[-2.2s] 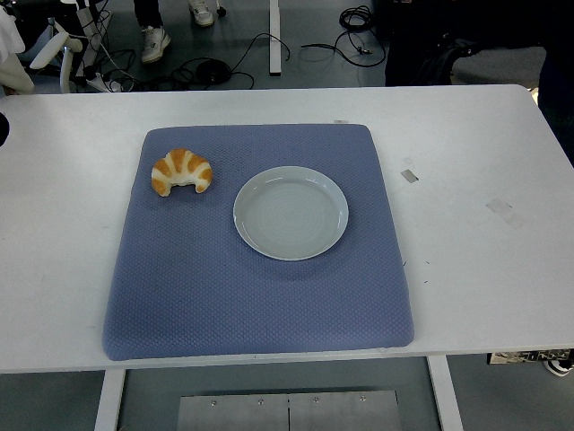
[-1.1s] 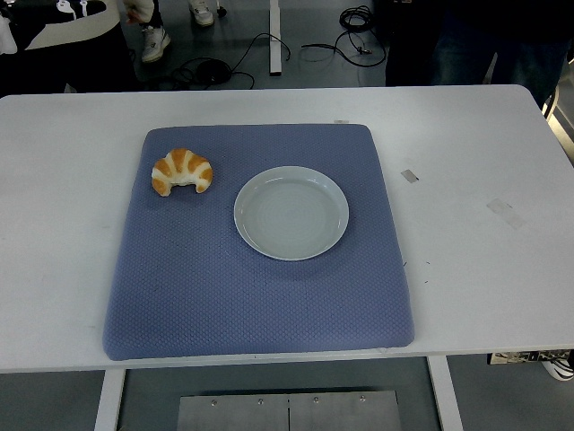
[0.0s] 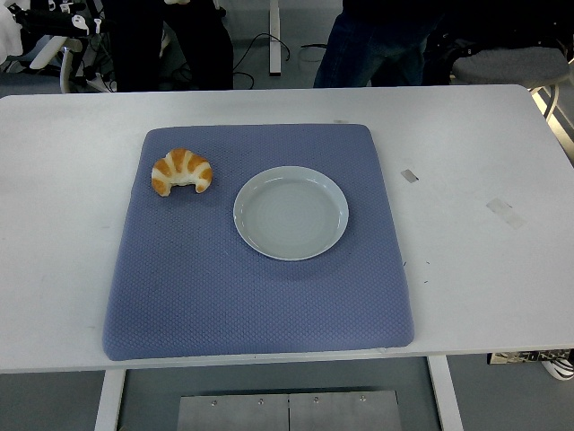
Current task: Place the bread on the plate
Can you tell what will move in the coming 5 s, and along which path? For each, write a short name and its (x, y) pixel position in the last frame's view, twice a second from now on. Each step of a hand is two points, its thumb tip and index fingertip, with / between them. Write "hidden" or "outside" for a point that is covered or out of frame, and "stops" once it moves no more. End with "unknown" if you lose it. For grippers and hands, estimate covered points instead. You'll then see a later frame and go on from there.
white and black robot hand: (117, 26)/(95, 0) (134, 49)/(110, 0) (134, 51)/(111, 0) (134, 53)/(113, 1) (135, 57)/(115, 4) (157, 101)/(149, 35) (177, 145)/(174, 74) (170, 168)/(187, 106) (161, 173)/(185, 121) (167, 174)/(187, 130) (174, 173)/(193, 129)

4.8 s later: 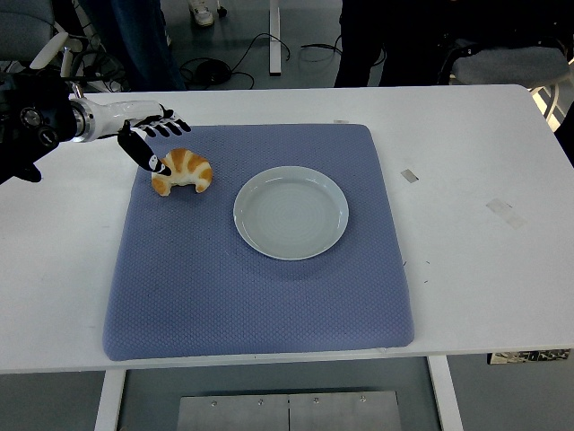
golden striped croissant: (182, 171) (182, 171) (182, 171) (182, 171) (182, 172) (184, 175) (186, 172) (198, 155) (236, 152) (277, 171) (282, 193)
white and black robot hand: (170, 174)/(190, 130) (178, 172)/(196, 129) (179, 179)/(196, 137) (180, 179)/(196, 143) (184, 183)/(200, 150) (187, 181)/(201, 158) (189, 176)/(202, 156) (201, 157)/(212, 137) (239, 154)/(251, 133) (280, 174)/(294, 153) (285, 197)/(301, 177)

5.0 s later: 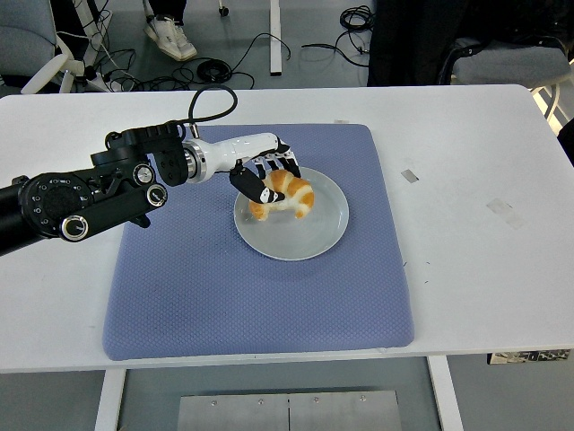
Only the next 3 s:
golden striped croissant: (282, 193) (286, 201) stops
white and black robot hand: (285, 197)/(300, 177) (290, 205)/(306, 185) (281, 213)/(309, 159) (271, 152)/(285, 91) (255, 113)/(256, 52) (182, 67)/(170, 0) (140, 56)/(119, 0)

